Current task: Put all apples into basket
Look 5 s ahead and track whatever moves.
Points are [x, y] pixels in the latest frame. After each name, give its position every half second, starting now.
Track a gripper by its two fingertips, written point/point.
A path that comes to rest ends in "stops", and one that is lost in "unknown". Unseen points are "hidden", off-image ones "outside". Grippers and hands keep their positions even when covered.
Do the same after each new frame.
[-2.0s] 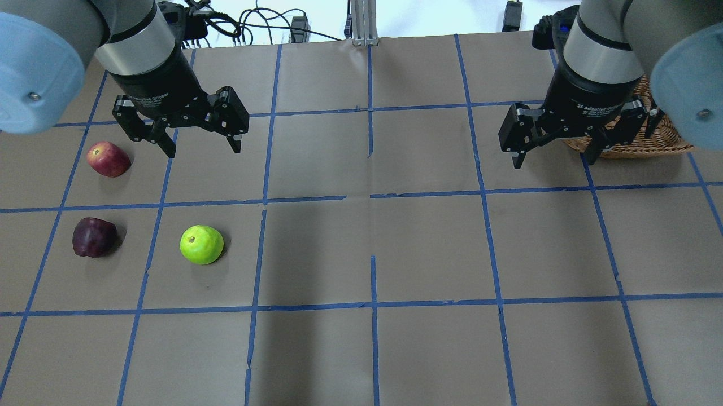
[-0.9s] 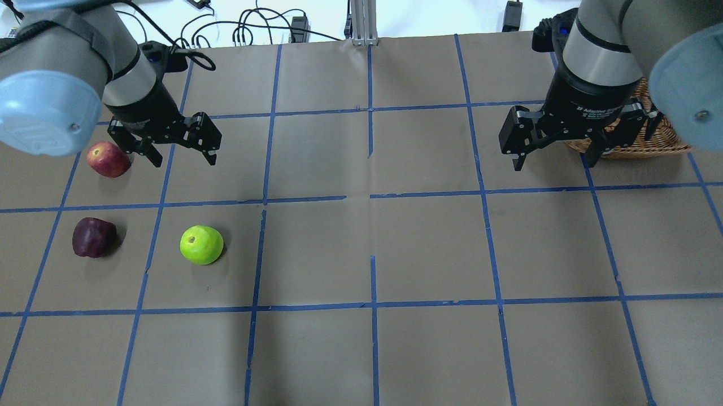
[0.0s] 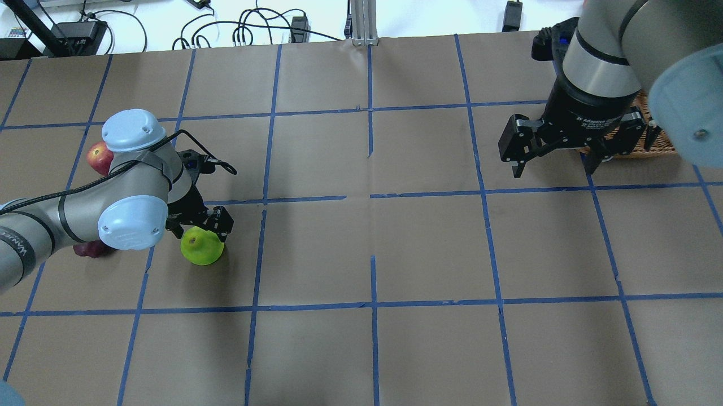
green apple: [202, 245] [202, 245] [249, 226] [303, 204] [347, 189] [362, 191] [354, 187] [354, 187] [354, 187] [353, 188] [370, 177]
robot's left gripper: [184, 236]/[224, 238] [186, 242]/[224, 244] [198, 230]/[232, 226] [263, 195]/[295, 179] [336, 198]/[363, 179] [340, 199]/[371, 177] [240, 175]/[282, 166] [131, 182]/[174, 188] [69, 201]/[104, 215] [79, 225]/[110, 239] [89, 229]/[118, 242]
robot's right gripper: [518, 173]/[583, 170] [519, 173]/[585, 170] [519, 174]/[584, 171] [513, 169]/[576, 167] [503, 162]/[561, 160] [492, 155]/[545, 153] [463, 147]/[512, 147] [401, 145]/[447, 147] [338, 152]/[378, 158] [335, 170]/[374, 176] [334, 183]/[371, 189]

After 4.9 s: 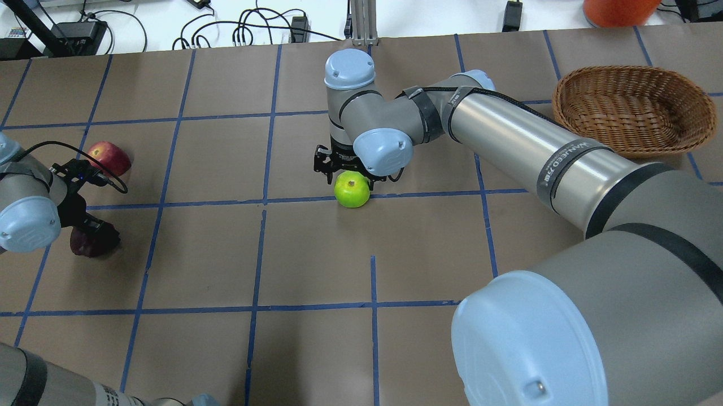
green apple: [352, 188] [414, 150] [475, 112] [607, 90] [678, 97] [675, 107] [672, 110] hidden hidden hidden [671, 111]
dark purple apple: [94, 237] [131, 206] [169, 176] [262, 165] [350, 184] [368, 188] stops
robot's left gripper: [88, 230]/[118, 243] [95, 220]/[122, 227] [145, 176]/[177, 175] [250, 170]/[282, 158] [341, 196]/[367, 179] [350, 198]/[382, 176] [314, 166]/[352, 149] [196, 128]/[239, 126] [90, 132]/[127, 140] [71, 149]/[102, 157] [88, 160]/[116, 168]
robot's right gripper: [333, 182]/[371, 188] [339, 177]/[373, 182] [429, 116]/[466, 121] [591, 86]/[633, 82] [660, 99]/[698, 90] [655, 110]/[692, 101] [654, 103]/[696, 92] [604, 82]/[649, 70] [452, 104]/[497, 98] [380, 170]/[422, 157] [364, 194]/[402, 180]

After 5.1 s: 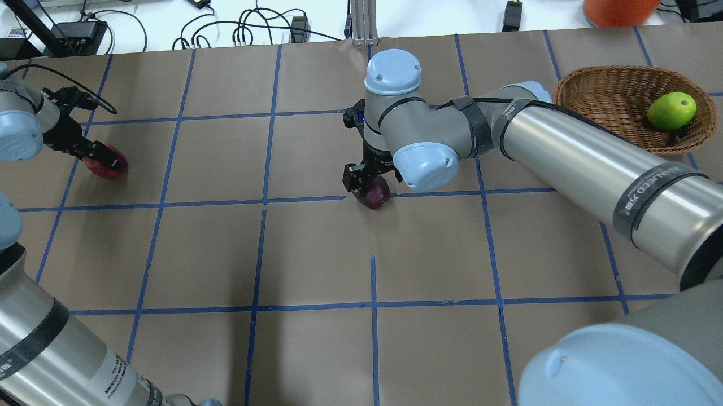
dark purple apple: [371, 189] [371, 188] [372, 186] [402, 154] [530, 97] [620, 93] [637, 112] [640, 117] stops
red apple: [106, 160] [115, 160] [138, 163] [194, 172] [291, 185] [356, 198] [368, 196] stops
robot's left gripper: [90, 160]/[119, 168] [100, 154]/[124, 159] [121, 164]/[149, 164] [181, 175]/[212, 170] [277, 188]/[309, 177] [347, 207]/[374, 190] [338, 195]/[372, 173] [279, 166]/[323, 149] [203, 150]/[261, 148] [179, 150]/[240, 146] [172, 142]/[233, 137]
robot's right gripper: [361, 194]/[398, 181] [355, 197]/[391, 185] [356, 200]/[390, 187] [379, 167]/[410, 159] [515, 90]/[551, 90] [607, 94]/[643, 97] [623, 115]/[658, 117] [622, 113]/[665, 117] [598, 90]/[645, 91] [478, 105]/[526, 102] [397, 140]/[443, 141]

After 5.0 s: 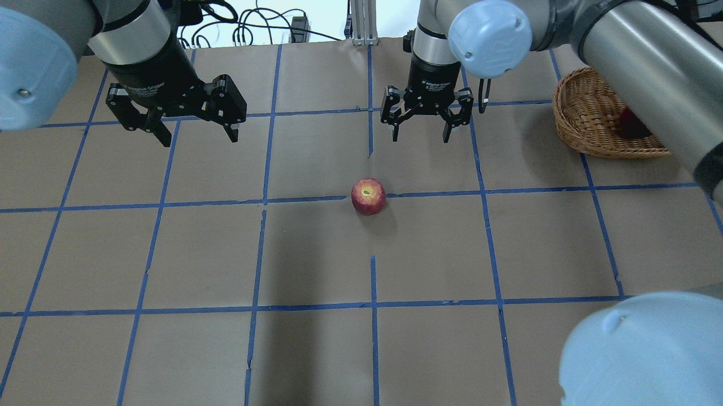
red apple: [368, 196] [368, 196] [368, 196] [368, 196] [368, 196] [398, 168] [531, 111] [606, 104] [612, 115] [604, 115] [601, 109]
robot's right gripper: [397, 140]/[443, 141] [356, 166]/[398, 168] [354, 184]/[394, 186] [349, 188]/[388, 191] [349, 200]/[388, 202] [374, 169]/[408, 171] [506, 115]/[544, 117] [590, 105]/[627, 104] [595, 118]/[629, 117] [592, 113]/[634, 111] [588, 95]/[637, 89]

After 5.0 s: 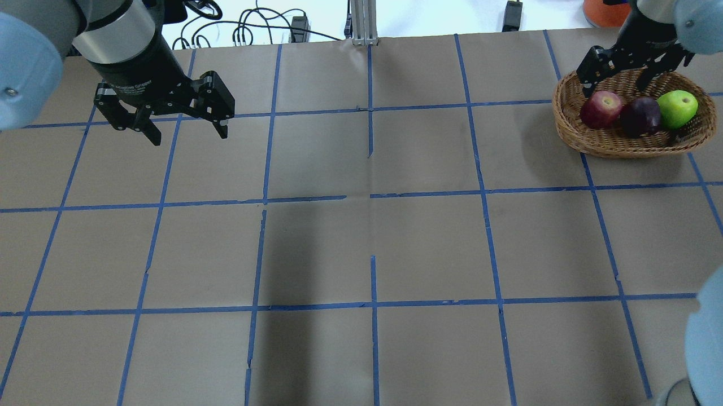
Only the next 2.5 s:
robot's right gripper: [588, 95]/[637, 89] [590, 105]/[654, 96] [534, 123]/[599, 116] [513, 148]/[576, 140] [520, 142]/[586, 138] [524, 142]/[592, 141]

